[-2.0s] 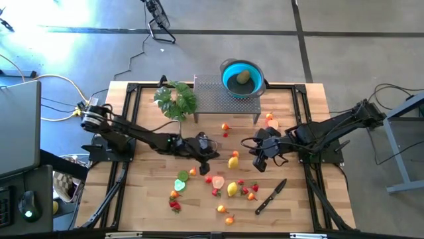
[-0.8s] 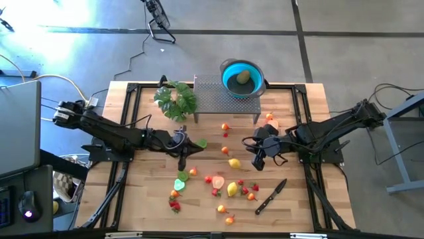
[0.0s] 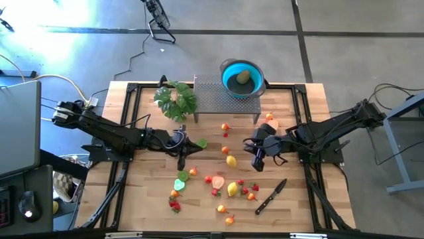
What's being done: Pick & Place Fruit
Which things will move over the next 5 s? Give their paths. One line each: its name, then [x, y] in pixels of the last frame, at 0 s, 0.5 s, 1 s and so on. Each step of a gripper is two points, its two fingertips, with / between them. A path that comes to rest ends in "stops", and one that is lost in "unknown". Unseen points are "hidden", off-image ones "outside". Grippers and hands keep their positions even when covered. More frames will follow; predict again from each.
robot's right gripper: [244, 149]/[244, 149] [241, 150]/[241, 149] [237, 163]/[238, 152] [233, 166]/[236, 156] [233, 169]/[235, 155] [234, 162]/[234, 148] [225, 158]/[230, 147] [227, 155]/[235, 146] [231, 156]/[240, 147] [231, 156]/[239, 149] [236, 157]/[242, 151]

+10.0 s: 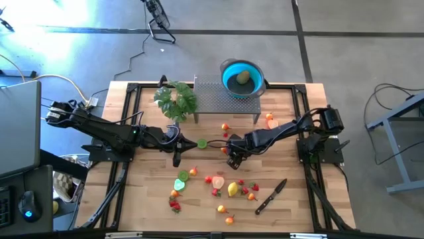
yellow lemon: hidden hidden [228, 147] [225, 136] [225, 122] [231, 96] [237, 74] [237, 71] [240, 76] [241, 80] [239, 86]
robot's right gripper: [233, 158]/[238, 151] [230, 157]/[235, 151] [224, 149]/[229, 143] [220, 138]/[225, 133] [219, 126]/[224, 121] [227, 94]/[232, 89] [234, 72]/[241, 68] [233, 75]/[240, 70] [239, 82]/[245, 77] stops

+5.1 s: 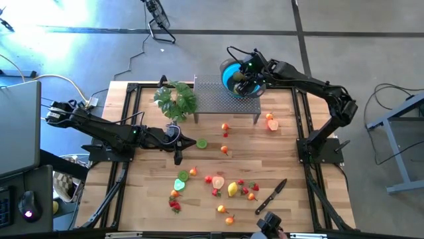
robot's right gripper: [239, 83]/[246, 77] [238, 80]/[244, 74] [237, 79]/[243, 73] [234, 80]/[241, 73] [233, 90]/[239, 83] [239, 112]/[241, 108] [249, 125]/[249, 124] [252, 147]/[252, 147] [259, 161]/[259, 161] [261, 173]/[261, 165] [256, 178]/[257, 165]

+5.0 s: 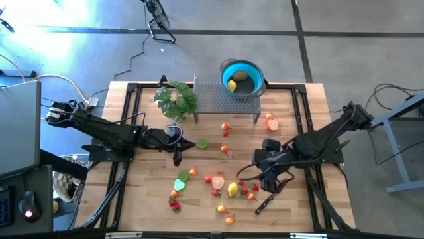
red strawberry: [254, 187] hidden hidden hidden hidden hidden hidden hidden hidden [245, 163] [236, 141]
robot's right gripper: [256, 178]/[257, 165] [250, 181]/[253, 170] [252, 185]/[254, 175] [251, 187]/[253, 178] [250, 187]/[252, 178] [250, 186]/[252, 180] [251, 183]/[251, 183] [252, 184]/[252, 184] [247, 176]/[247, 176] [237, 157]/[237, 157] [231, 135]/[231, 135]

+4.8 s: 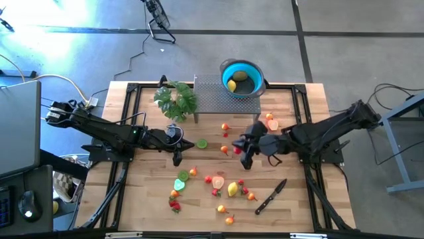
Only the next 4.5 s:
red strawberry: [237, 149] [235, 129] [237, 100] hidden hidden hidden hidden hidden hidden [250, 86]
robot's right gripper: [232, 142]/[232, 142] [230, 121]/[230, 121] [234, 92]/[234, 92] [247, 69]/[247, 69] [247, 68]/[247, 68] [246, 69]/[246, 69] [243, 71]/[246, 69] [241, 70]/[245, 68] [234, 83]/[234, 83] [229, 112]/[229, 112]

